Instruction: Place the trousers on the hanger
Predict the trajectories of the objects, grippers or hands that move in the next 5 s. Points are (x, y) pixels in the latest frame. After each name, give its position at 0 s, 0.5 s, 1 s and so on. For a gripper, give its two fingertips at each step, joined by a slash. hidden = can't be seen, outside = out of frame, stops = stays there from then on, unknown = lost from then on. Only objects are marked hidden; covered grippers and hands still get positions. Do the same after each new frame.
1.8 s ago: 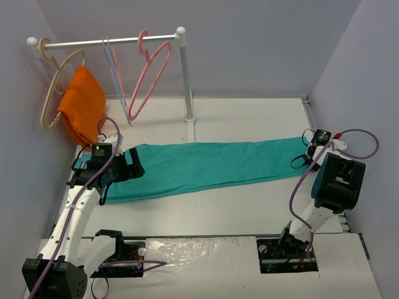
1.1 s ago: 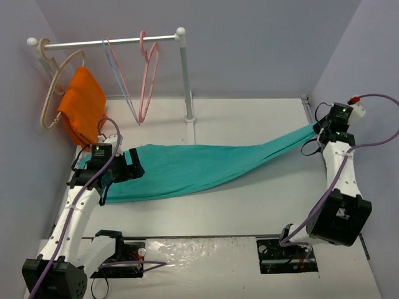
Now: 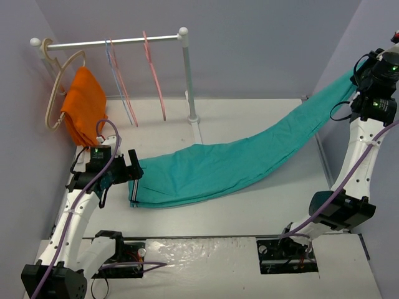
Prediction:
teal trousers: (237, 160) (249, 149) (226, 161) (208, 168) (197, 171) (194, 172) (199, 174) (199, 174) (198, 175) (192, 183) (191, 183)
robot's left gripper: (120, 176)/(142, 171) (120, 176)/(142, 171) (120, 176)/(142, 171) (119, 174)/(141, 168) (117, 180)/(140, 172) (117, 181)/(140, 172) (119, 187)/(141, 178) (117, 187)/(139, 177) (113, 186)/(136, 176) (115, 186)/(136, 177) (125, 189)/(137, 183)
robot's right gripper: (364, 68)/(367, 69) (385, 56)/(388, 57) (298, 75)/(301, 75) (224, 120)/(226, 119) (194, 122)/(196, 121) (165, 140)/(167, 140) (153, 181)/(155, 180) (154, 160)/(156, 159) (149, 193)/(150, 192) (148, 216)/(151, 213) (150, 210)/(163, 196)

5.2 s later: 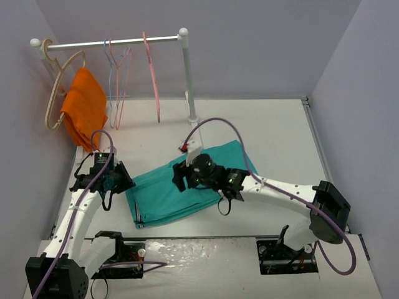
robot's left gripper: (131, 185)/(134, 183) (144, 192)/(146, 191) (148, 176)/(150, 175) (148, 180)/(151, 178) (142, 193)/(146, 190) (146, 170)/(150, 167) (134, 173)/(138, 169) (123, 112)/(143, 105) (145, 75)/(167, 73) (147, 79)/(162, 78) (151, 77)/(158, 77)
robot's right gripper: (173, 180)/(185, 172) (210, 185)/(215, 185) (224, 185)/(230, 186) (222, 176)/(233, 177) (223, 180)/(233, 180) (215, 167)/(220, 167) (231, 165)/(237, 166) (242, 144)/(258, 145) (245, 150)/(264, 150) (245, 153)/(264, 153) (245, 155)/(263, 155)

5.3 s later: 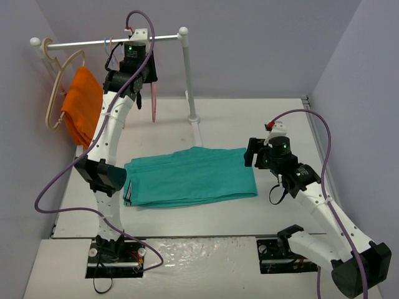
teal trousers: (192, 178) (192, 178) (192, 178) (192, 178) (192, 178) (192, 178) (191, 179) (189, 178) (177, 181) (173, 183) (173, 183)
thick pink plastic hanger: (152, 78) (152, 78) (148, 71) (148, 103) (155, 134) (205, 156) (213, 166) (213, 168) (206, 171) (202, 174) (201, 174)
robot's left gripper: (149, 74)/(155, 74) (152, 75)/(154, 75) (148, 71)/(151, 71) (140, 93)/(142, 93) (160, 143)/(163, 143) (199, 157)/(201, 157) (208, 165)/(210, 165) (207, 167)/(209, 167) (201, 170)/(203, 170) (195, 175)/(197, 175) (195, 175)/(197, 175)
robot's right gripper: (245, 155)/(263, 155) (245, 156)/(263, 156) (246, 157)/(264, 157) (247, 159)/(265, 159) (247, 170)/(263, 173) (249, 174)/(260, 178) (248, 173)/(251, 174) (240, 161)/(242, 161) (208, 166)/(209, 166) (197, 180)/(199, 180) (197, 178)/(204, 177)

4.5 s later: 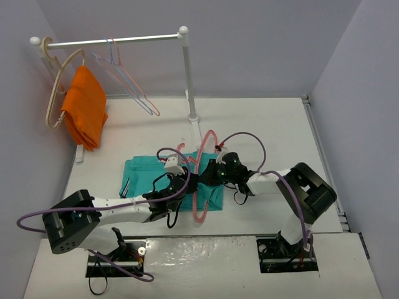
robot's left gripper: (196, 175)/(197, 175) (195, 176)/(197, 175) (195, 176)/(196, 175) (195, 176)/(197, 175) (195, 174)/(196, 174) (195, 174)/(196, 174) (196, 173)/(198, 173) (196, 173)/(197, 173) (173, 171)/(184, 170) (183, 186)/(193, 185) (195, 183)/(204, 182)
robot's right gripper: (197, 181)/(198, 181) (198, 177)/(205, 176) (205, 183)/(207, 183) (193, 201)/(195, 200) (198, 178)/(207, 173) (199, 162)/(206, 154) (188, 165)/(194, 155) (192, 160)/(194, 158) (196, 160)/(198, 157) (196, 165)/(198, 161) (199, 166)/(200, 163)

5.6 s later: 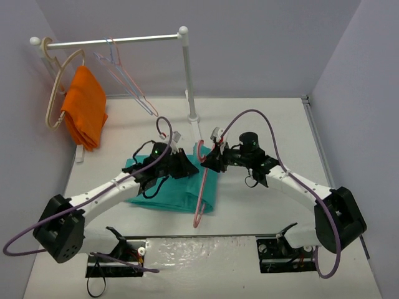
teal trousers: (175, 181) (180, 174) (184, 167) (185, 162) (180, 155) (178, 149) (181, 149) (188, 152) (190, 157) (213, 154) (202, 156)
thick pink plastic hanger: (206, 176) (206, 172) (206, 168) (206, 163) (204, 158) (202, 157) (202, 152) (202, 144) (203, 139) (206, 134) (205, 134)
robot's left gripper: (197, 170)/(198, 170) (187, 140)/(188, 139) (175, 129)/(177, 128) (152, 145)/(153, 145) (148, 135)/(149, 135) (147, 121)/(148, 121) (146, 117)/(148, 117) (147, 148)/(149, 148) (171, 162)/(172, 162) (178, 181)/(190, 181) (139, 142)/(161, 145)
robot's right gripper: (201, 164)/(202, 160) (200, 155)/(201, 151) (201, 155)/(202, 151) (205, 147)/(206, 143) (206, 144)/(207, 139) (206, 144)/(207, 139) (205, 143)/(206, 139) (204, 125)/(205, 120) (201, 119)/(202, 115) (204, 113)/(206, 108) (206, 114)/(207, 110)

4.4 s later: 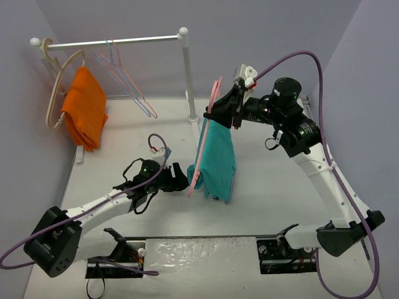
teal trousers: (214, 154) (201, 156) (213, 156) (213, 157) (214, 158) (214, 158) (214, 159) (214, 159) (192, 146) (167, 131) (153, 130)
thick pink plastic hanger: (206, 134) (205, 134) (208, 131) (210, 132) (207, 132) (206, 132) (206, 132) (206, 132) (183, 118) (156, 103) (144, 100)
robot's left gripper: (180, 181)/(190, 180) (145, 148)/(166, 151) (159, 133)/(181, 142) (179, 134)/(201, 145) (182, 129)/(202, 138) (202, 145)/(208, 148) (199, 142)/(204, 144) (200, 142)/(202, 143) (187, 135)/(189, 136) (148, 114)/(151, 114) (142, 104)/(145, 103)
robot's right gripper: (204, 113)/(205, 109) (206, 113)/(207, 109) (207, 111)/(209, 107) (205, 111)/(208, 108) (205, 111)/(208, 108) (204, 113)/(207, 110) (204, 113)/(207, 110) (204, 113)/(207, 110) (202, 113)/(218, 98) (240, 118)/(268, 103) (251, 140)/(278, 131)

